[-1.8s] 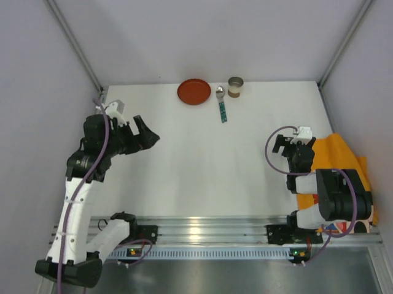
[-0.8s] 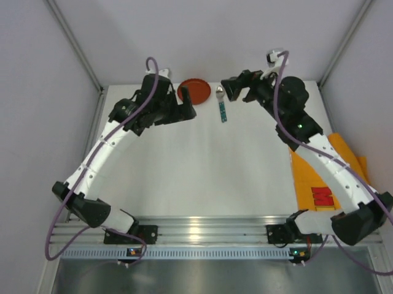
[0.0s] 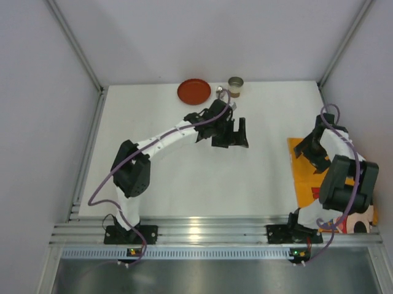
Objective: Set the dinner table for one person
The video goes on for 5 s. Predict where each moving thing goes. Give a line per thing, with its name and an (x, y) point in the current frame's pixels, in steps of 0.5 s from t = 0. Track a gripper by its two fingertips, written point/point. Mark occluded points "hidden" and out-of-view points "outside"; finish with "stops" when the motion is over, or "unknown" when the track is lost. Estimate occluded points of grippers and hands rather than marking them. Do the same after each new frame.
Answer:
orange Mickey Mouse placemat: (335, 182) (329, 182) (313, 179) (266, 175) (243, 172) (224, 169) (220, 168) stops
robot's left gripper: (229, 146)/(248, 146) (205, 150)/(225, 150) (191, 155)/(212, 154) (174, 156)/(196, 154) (153, 165)/(175, 160) (153, 167)/(175, 161) (158, 136)/(181, 130) (152, 138)/(174, 134) (153, 135)/(174, 132) (157, 132)/(177, 129) (154, 129)/(174, 126)
robot's right gripper: (299, 158)/(315, 172) (294, 161)/(300, 165) (273, 157)/(273, 157) (204, 156)/(204, 156) (169, 145)/(171, 147) (163, 140)/(174, 157) (211, 107)/(227, 117) (227, 100)/(238, 104) (227, 114)/(237, 116) (219, 113)/(229, 114) (219, 117)/(223, 117)

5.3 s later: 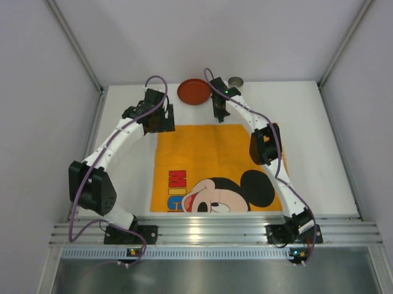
spoon with teal handle: (220, 104) (224, 110) (228, 118) (227, 121) (227, 121) (227, 121) (228, 121) (232, 127) (244, 147) (263, 169) (268, 172)
fork with teal handle: hidden hidden (222, 112) (215, 108) (214, 108) (214, 108) (214, 107) (212, 110) stops
robot's left gripper: (150, 130)/(170, 128) (149, 129)/(170, 128) (156, 132)/(175, 130) (159, 133)/(178, 131) (158, 134)/(177, 133) (156, 135)/(175, 133) (156, 135)/(175, 134) (155, 137)/(174, 136) (157, 140)/(176, 139) (162, 141)/(180, 140) (168, 137)/(185, 134)
robot's right gripper: (219, 117)/(222, 117) (223, 127)/(227, 126) (227, 115)/(229, 115) (233, 146)/(238, 146) (223, 123)/(234, 123) (226, 123)/(233, 123) (229, 123)/(230, 123) (232, 127)/(233, 127) (238, 141)/(240, 141) (269, 172)/(270, 172) (266, 172)/(273, 172)

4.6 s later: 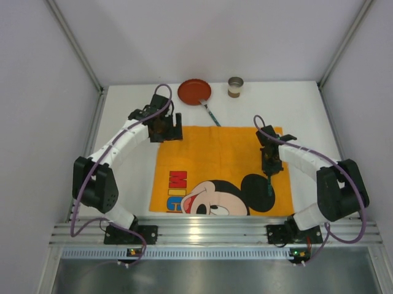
fork with teal handle: (210, 112) (210, 112) (210, 112) (209, 111) (208, 111) (206, 109) (193, 108) (175, 118) (174, 169) (176, 173) (176, 173)
robot's left gripper: (163, 141)/(181, 139) (172, 130)/(189, 128) (199, 114)/(214, 111) (200, 121)/(215, 117) (205, 115)/(212, 113) (206, 109)/(208, 109) (194, 92)/(196, 91) (171, 126)/(174, 126) (174, 168)/(176, 168) (165, 157)/(180, 155) (171, 100)/(181, 93)
robot's right gripper: (269, 173)/(271, 174) (261, 173)/(279, 173) (259, 150)/(279, 150) (261, 155)/(281, 155) (260, 158)/(280, 158) (259, 161)/(278, 160) (250, 142)/(270, 141) (240, 133)/(258, 133) (237, 133)/(256, 133) (240, 139)/(259, 139) (243, 143)/(263, 143)

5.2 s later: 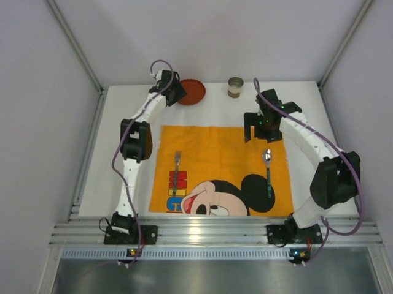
red round plate: (189, 92) (194, 93) (199, 96) (206, 114) (220, 155) (219, 165) stops
robot's left gripper: (175, 101)/(184, 94) (182, 101)/(182, 101) (182, 104)/(182, 104) (188, 118)/(188, 118) (204, 152)/(204, 152) (189, 160)/(208, 162) (170, 147)/(190, 147) (162, 149)/(181, 147) (164, 149)/(183, 147) stops
robot's right gripper: (247, 141)/(268, 141) (252, 138)/(273, 139) (257, 123)/(277, 126) (264, 111)/(282, 118) (257, 107)/(273, 116) (243, 89)/(256, 100) (227, 91)/(238, 102) (227, 83)/(235, 94) (234, 80)/(243, 92) (239, 82)/(249, 91) (239, 94)/(242, 96)

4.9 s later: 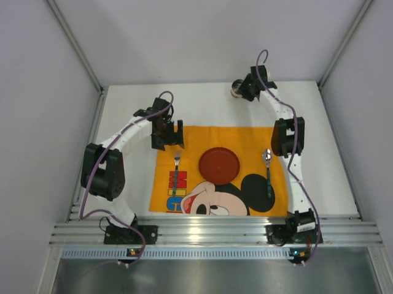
small metal cup: (238, 88) (246, 92) (254, 113) (262, 134) (264, 137) (265, 138) hidden (265, 138) stops
robot's left gripper: (165, 150)/(183, 147) (167, 153)/(185, 150) (169, 157)/(187, 154) (171, 160)/(189, 157) (171, 160)/(189, 158) (172, 160)/(190, 158) (164, 154)/(183, 152) (127, 160)/(149, 156) (127, 159)/(148, 156) (129, 146)/(148, 144) (130, 143)/(149, 141)
robot's right gripper: (237, 93)/(242, 96) (249, 98)/(250, 98) (262, 87)/(263, 87) (269, 140)/(270, 140) (267, 144)/(275, 145) (267, 112)/(285, 117) (250, 141)/(270, 142) (256, 157)/(273, 153) (272, 178)/(289, 174) (276, 185)/(295, 186) (269, 186)/(289, 182)

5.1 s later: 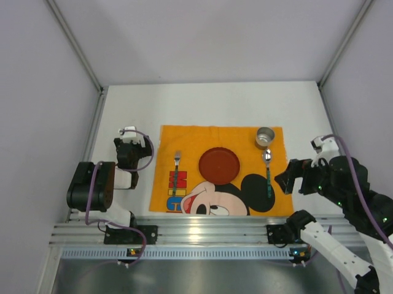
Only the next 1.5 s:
robot's right gripper: (276, 176)/(300, 172) (269, 153)/(293, 148) (273, 183)/(297, 181) (267, 178)/(288, 173)

